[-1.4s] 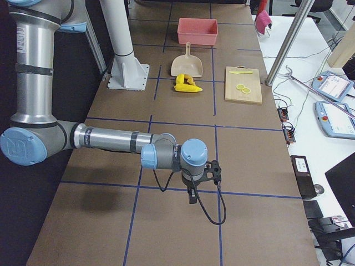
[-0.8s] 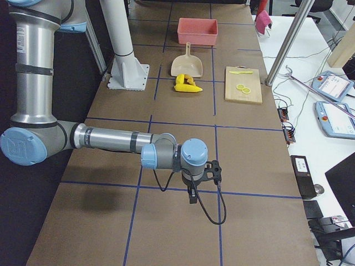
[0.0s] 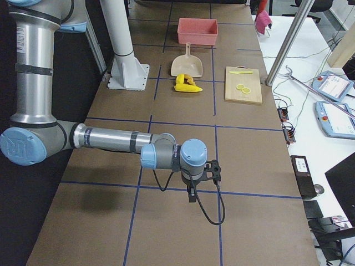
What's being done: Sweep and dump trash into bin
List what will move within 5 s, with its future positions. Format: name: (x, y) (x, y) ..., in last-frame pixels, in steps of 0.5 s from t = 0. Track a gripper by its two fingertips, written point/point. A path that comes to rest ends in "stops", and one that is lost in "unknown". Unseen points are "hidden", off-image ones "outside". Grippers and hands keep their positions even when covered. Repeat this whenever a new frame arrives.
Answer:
beige brush with black bristles: hidden hidden hidden (179, 160) (179, 160) (179, 160) (179, 160) (179, 160) (180, 159) (184, 151) (188, 143)
robot's left gripper: outside outside outside/(213, 5) (219, 7)/(214, 11) (213, 8)/(211, 12) (213, 8)/(210, 12) (213, 8)/(210, 12) (213, 8)/(210, 12) (213, 8)/(210, 12) (217, 9)/(212, 13) (215, 18)/(207, 20)
robot's right gripper: (190, 177)/(191, 197) (191, 174)/(193, 194) (193, 170)/(195, 190) (194, 161)/(196, 181) (186, 146)/(185, 163) (174, 142)/(174, 158) (170, 151)/(169, 166) (167, 154)/(167, 168) (167, 161)/(167, 165) (170, 154)/(169, 158) (174, 141)/(174, 145)

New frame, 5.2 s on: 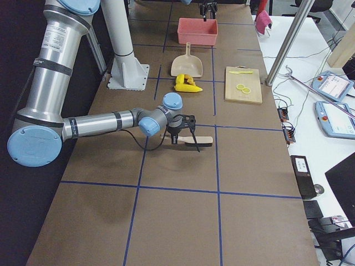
robot's left gripper: (213, 22)/(205, 24) (202, 37)/(191, 37) (200, 42)/(188, 42) (197, 46)/(186, 45) (194, 51)/(183, 50) (193, 54)/(182, 53) (192, 56)/(182, 56) (189, 58)/(185, 57) stops

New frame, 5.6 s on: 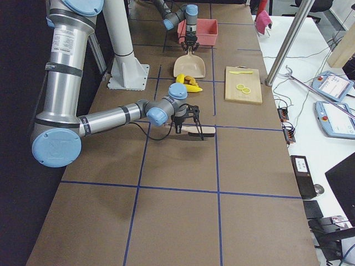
beige brush with black bristles: (193, 130) (188, 117) (183, 104) (178, 91) (178, 88) (177, 87) (177, 85) (178, 82) (180, 77) (180, 74) (181, 71)
yellow corn cob: (188, 88) (188, 88) (188, 88) (188, 88) (188, 87) (189, 86) (189, 84) (190, 81) (191, 77) (191, 74) (191, 71)
yellow toy potato: (180, 80) (180, 80) (180, 79) (181, 79) (181, 79) (180, 78) (181, 75) (182, 73) (184, 70) (185, 68) (186, 65)
brown ginger root: (192, 81) (192, 81) (192, 81) (192, 81) (192, 81) (191, 80) (193, 80) (195, 76) (196, 71) (196, 68) (196, 65)
robot's right gripper: (179, 129)/(179, 133) (174, 106)/(174, 110) (168, 93)/(167, 96) (166, 88)/(166, 91) (165, 86)/(164, 89) (165, 84)/(164, 87) (165, 83)/(165, 86) (167, 79)/(166, 82) (168, 75)/(167, 78) (169, 70)/(169, 73) (169, 67)/(169, 70)

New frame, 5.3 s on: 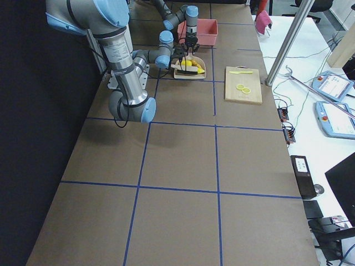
beige brush with black bristles: (181, 69) (181, 71) (181, 72) (181, 74) (183, 78) (186, 83) stops
beige dustpan: (190, 65) (190, 65) (190, 65) (190, 65) (191, 64) (192, 62) (200, 51) (207, 40) (213, 29) (216, 19) (218, 9)
yellow corn cob: (191, 70) (191, 70) (191, 70) (191, 71) (192, 70) (194, 69) (201, 57) (209, 45) (214, 34) (216, 23) (219, 13)
yellow toy potato: (186, 64) (186, 64) (186, 65) (185, 66) (185, 65) (186, 63) (193, 52) (200, 41) (205, 30) (208, 20) (211, 10)
brown ginger root: (196, 64) (196, 64) (196, 65) (196, 66) (196, 65) (197, 63) (204, 51) (211, 39) (215, 28) (218, 18) (221, 7)
robot's left gripper: (191, 58)/(187, 58) (191, 58)/(187, 58) (191, 58)/(187, 58) (191, 58)/(187, 58) (191, 58)/(187, 58) (193, 55)/(189, 55) (199, 47)/(195, 47) (205, 36)/(201, 37) (208, 24)/(204, 26) (209, 13)/(206, 15) (211, 5)/(208, 6)
robot's right gripper: (170, 66)/(169, 69) (169, 67)/(169, 70) (170, 70)/(169, 73) (170, 71)/(170, 74) (172, 75)/(171, 77) (173, 81)/(173, 83) stops

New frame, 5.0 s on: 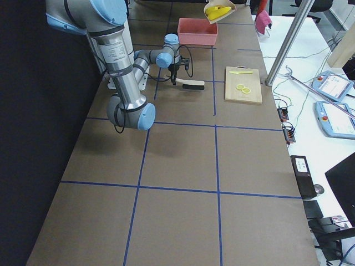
beige dustpan: (219, 9) (216, 7) (215, 7) (214, 7) (213, 7) (213, 8) (212, 9) (210, 17) (208, 26) (204, 37) (196, 48)
yellow toy potato: (211, 10) (209, 7) (207, 16) (204, 26) (202, 32) (202, 32) (202, 32) hidden hidden hidden hidden
brown ginger root: (221, 7) (219, 5) (216, 14) (212, 25) (209, 32) (209, 32) (209, 32) hidden hidden hidden hidden
robot's left gripper: (211, 5)/(208, 6) outside/(209, 1) outside outside outside outside (211, 2)/(208, 2) (212, 3)/(208, 3) (209, 15)/(205, 15) (202, 33)/(198, 33) (194, 47)/(190, 47)

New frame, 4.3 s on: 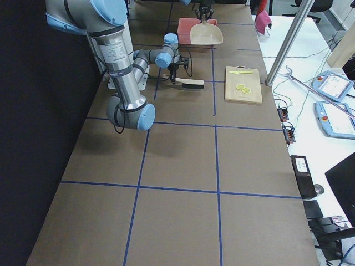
beige dustpan: (206, 32) (199, 44) (192, 56) (187, 64) (186, 67) stops
robot's left gripper: (205, 27)/(201, 27) (197, 43)/(193, 43) (191, 52)/(187, 52) (188, 57)/(184, 57) (190, 59)/(183, 59) (194, 54)/(183, 54) (201, 42)/(190, 44) (213, 25)/(202, 30) (214, 14)/(206, 19) outside/(205, 2) outside

